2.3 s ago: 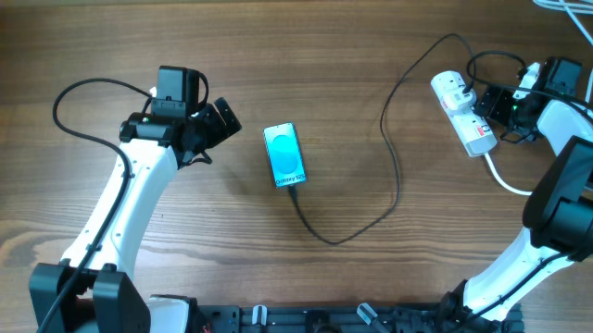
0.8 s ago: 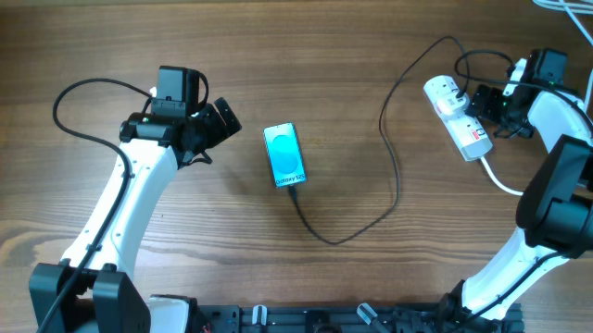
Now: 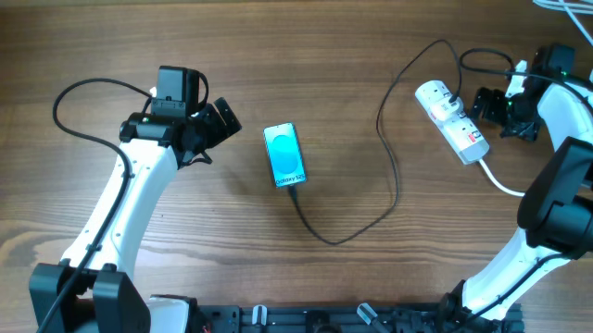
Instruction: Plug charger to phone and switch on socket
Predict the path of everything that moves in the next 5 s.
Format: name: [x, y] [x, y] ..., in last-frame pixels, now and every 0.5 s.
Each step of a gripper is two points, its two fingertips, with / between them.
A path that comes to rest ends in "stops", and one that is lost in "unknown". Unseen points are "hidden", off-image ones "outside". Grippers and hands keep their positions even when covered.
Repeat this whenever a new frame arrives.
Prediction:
robot's right gripper: [468, 113]/[508, 128] [464, 108]/[502, 122] [463, 109]/[500, 123] [462, 109]/[499, 122] [461, 117]/[499, 132] [459, 117]/[496, 131] [456, 122]/[493, 137] [462, 115]/[500, 130] [431, 137]/[470, 139] [437, 134]/[478, 124] [440, 137]/[482, 125]

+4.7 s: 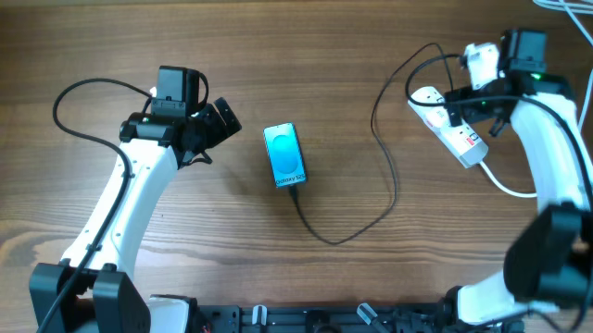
robot's left gripper: [194, 145]/[232, 121] [194, 145]/[232, 121] [194, 145]/[232, 121] [194, 145]/[232, 121] [194, 145]/[232, 121] [194, 145]/[232, 121] [194, 146]/[232, 121] [174, 136]/[215, 109] [181, 111]/[220, 87] [196, 160]/[229, 140] [198, 193]/[230, 174]
robot's right gripper: [451, 107]/[497, 93] [448, 133]/[490, 124] [433, 145]/[471, 134] [445, 130]/[478, 135] [476, 95]/[520, 106] [474, 101]/[518, 112] stops

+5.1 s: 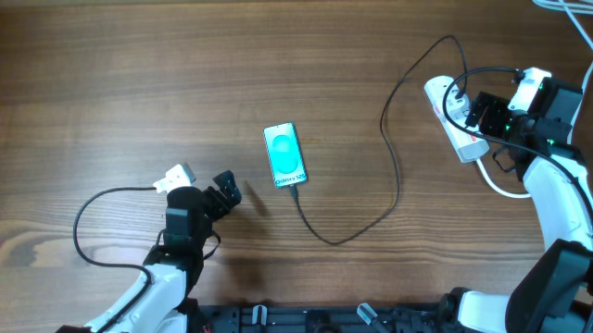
robot's left gripper: [198, 194]/[230, 175] [191, 210]/[223, 190] [180, 198]/[216, 183] [152, 181]/[196, 171] [147, 182]/[191, 170] stops
robot's right gripper: [474, 101]/[518, 113] [474, 101]/[518, 113] [474, 101]/[518, 113] [474, 101]/[518, 113] [474, 101]/[518, 113] [474, 101]/[518, 113] [474, 101]/[518, 113] [474, 101]/[518, 113] [474, 101]/[518, 113] [474, 101]/[518, 113] [441, 116]/[485, 122]

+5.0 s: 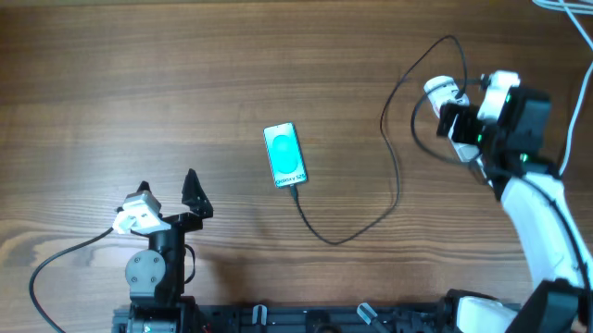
robot's right gripper: [444, 106]/[489, 112] [420, 194]/[461, 201] [424, 180]/[467, 185] [417, 178]/[459, 177] [415, 188]/[459, 186] [413, 178]/[459, 171] [405, 181]/[454, 164] stops

